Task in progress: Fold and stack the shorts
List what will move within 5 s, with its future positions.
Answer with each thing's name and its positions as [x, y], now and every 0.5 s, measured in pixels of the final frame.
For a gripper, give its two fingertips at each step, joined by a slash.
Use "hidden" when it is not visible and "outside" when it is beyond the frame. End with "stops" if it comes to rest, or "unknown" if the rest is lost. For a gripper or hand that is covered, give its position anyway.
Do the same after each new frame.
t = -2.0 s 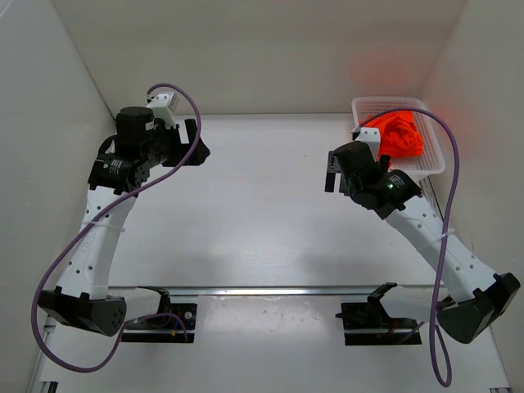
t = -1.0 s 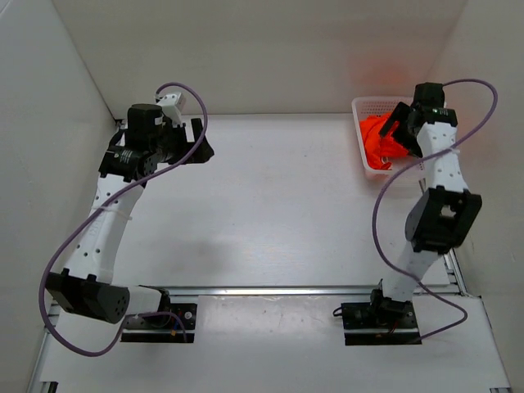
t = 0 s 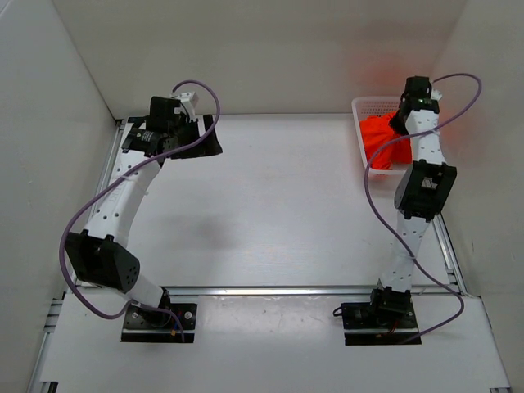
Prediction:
orange shorts: [391, 138] [389, 115] [304, 219] [299, 219] [299, 219] [299, 219] [277, 147] [256, 147] [258, 195] stops
robot's left gripper: [196, 153]/[221, 150] [174, 162]/[201, 154] [157, 171]/[183, 160] [218, 223]/[238, 219] [240, 224]/[261, 223] [253, 216]/[253, 216] [221, 115]/[221, 115] [192, 178]/[216, 170] [191, 201]/[191, 201] [192, 236]/[213, 221] [207, 224]/[207, 224]
robot's right gripper: [399, 131]/[399, 131] [397, 38]/[397, 38] [279, 191]/[304, 190] [308, 215]/[330, 221] [291, 240]/[311, 241] [302, 239]/[303, 239] [318, 114]/[319, 114] [316, 179]/[332, 176] [330, 214]/[336, 214] [322, 229]/[337, 246] [324, 220]/[332, 237]

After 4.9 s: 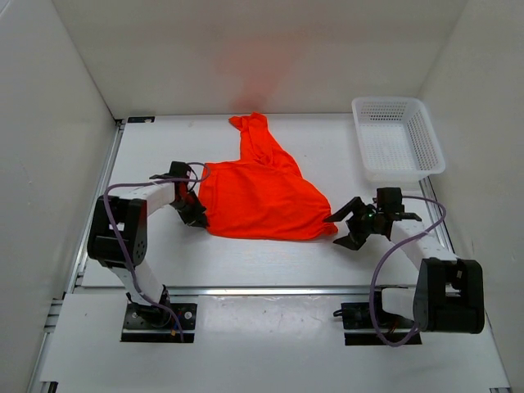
orange shorts: [258, 195] [259, 183] [266, 141] [269, 172] [269, 202] [269, 199] [270, 177] [274, 211] stops
robot's left gripper: [207, 226]/[207, 226] [202, 215]/[202, 215] [184, 113]/[184, 113] [187, 226]/[190, 223] [178, 238]/[195, 221] [188, 253]/[193, 246] [186, 187]/[186, 187] [174, 241]/[191, 222] [210, 147]/[227, 138] [251, 164]/[268, 158] [262, 163]/[262, 163]
robot's right gripper: [324, 221]/[334, 240] [326, 229]/[326, 230] [339, 110]/[339, 110] [328, 240]/[349, 246] [319, 237]/[338, 251] [316, 240]/[326, 252] [329, 179]/[329, 179] [332, 247]/[353, 260] [332, 186]/[349, 195] [334, 191]/[348, 198] [338, 194]/[338, 194]

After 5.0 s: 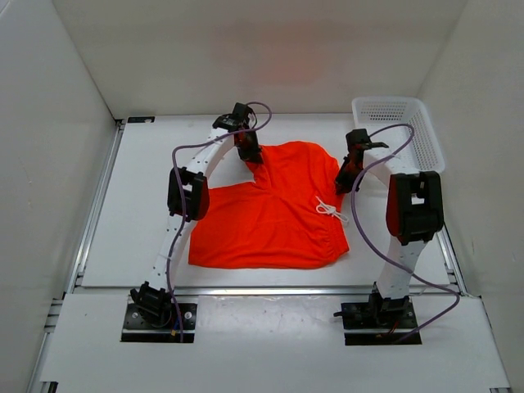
orange shorts: [274, 211] [269, 218] [264, 225] [262, 228] [259, 221] [251, 208] [251, 212] [251, 212] [250, 207] stops
robot's left gripper: [261, 163]/[261, 163] [231, 191]/[237, 188] [210, 177]/[225, 170] [228, 187]/[228, 187] [222, 158]/[222, 158] [206, 132]/[225, 125] [198, 154]/[214, 147] [210, 166]/[218, 163] [201, 152]/[201, 152] [175, 169]/[193, 157] [164, 235]/[181, 220]
robot's right gripper: [337, 193]/[337, 193] [322, 204]/[322, 204] [322, 209]/[343, 215] [316, 186]/[339, 191] [328, 191]/[329, 191] [326, 175]/[329, 176] [326, 183]/[328, 183] [326, 182]/[329, 182] [326, 170]/[328, 170] [321, 167]/[347, 173] [319, 226]/[342, 237]

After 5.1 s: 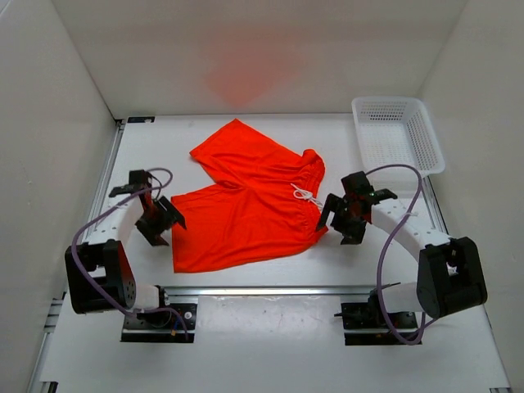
orange shorts: [248, 203] [248, 203] [257, 206] [262, 207] [271, 201] [276, 197] [270, 186] [278, 177] stops
robot's left gripper: [168, 243]/[184, 227] [176, 250]/[191, 233] [189, 262]/[206, 249] [186, 275]/[201, 261] [195, 251]/[195, 251] [181, 221]/[181, 221] [194, 153]/[194, 153] [210, 128]/[225, 117] [197, 150]/[216, 140] [200, 183]/[221, 174] [224, 170]/[224, 170]
robot's right gripper: [317, 229]/[340, 241] [317, 235]/[317, 235] [331, 246]/[331, 246] [333, 247]/[334, 247] [337, 250]/[337, 250] [343, 249]/[343, 249] [346, 229]/[346, 230] [344, 181]/[360, 194] [351, 205]/[367, 218] [334, 201]/[354, 218] [340, 201]/[342, 203]

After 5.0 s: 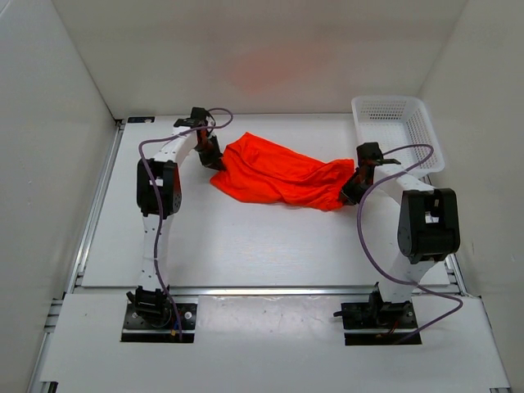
orange shorts: [278, 176] [249, 188] [242, 209] [242, 216] [242, 216] [242, 216] [242, 216] [243, 214] [245, 210] [250, 203] [255, 198]
robot's left gripper: [224, 170]/[224, 170] [188, 179]/[188, 179] [165, 235]/[182, 222] [168, 193]/[189, 180] [178, 199]/[195, 192] [185, 199]/[193, 196] [189, 198]/[189, 198] [189, 198]/[189, 198] [180, 185]/[180, 185] [187, 154]/[187, 154] [181, 176]/[201, 166]
robot's right gripper: [340, 201]/[342, 203] [319, 205]/[320, 206] [314, 223]/[316, 224] [308, 202]/[328, 207] [303, 182]/[317, 185] [301, 181]/[314, 186] [294, 178]/[313, 187] [302, 187]/[303, 188] [312, 186]/[312, 186] [322, 185]/[322, 185] [323, 179]/[345, 191]

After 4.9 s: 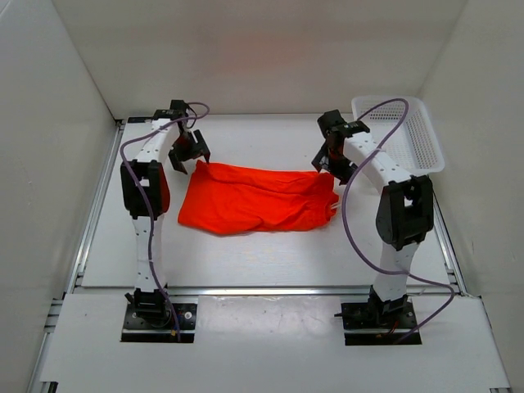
orange shorts: [255, 198] [255, 198] [255, 198] [259, 197] [266, 196] [269, 196] [269, 196] [273, 196] [276, 195] [265, 195] [252, 196]
robot's left gripper: [187, 172]/[207, 163] [166, 185]/[188, 174] [203, 180]/[203, 180] [207, 169]/[210, 168] [206, 154]/[213, 150] [179, 154]/[187, 149] [184, 177]/[192, 173] [185, 189]/[192, 186] [186, 198]/[192, 196] [199, 203]/[204, 200] [197, 204]/[202, 201]
robot's right gripper: [321, 172]/[340, 183] [322, 201]/[345, 212] [318, 186]/[318, 186] [318, 185]/[318, 185] [320, 181]/[329, 185] [332, 166]/[355, 180] [335, 200]/[352, 218] [337, 210]/[339, 213] [349, 202]/[352, 204] [314, 176]/[317, 176] [264, 173]/[267, 172]

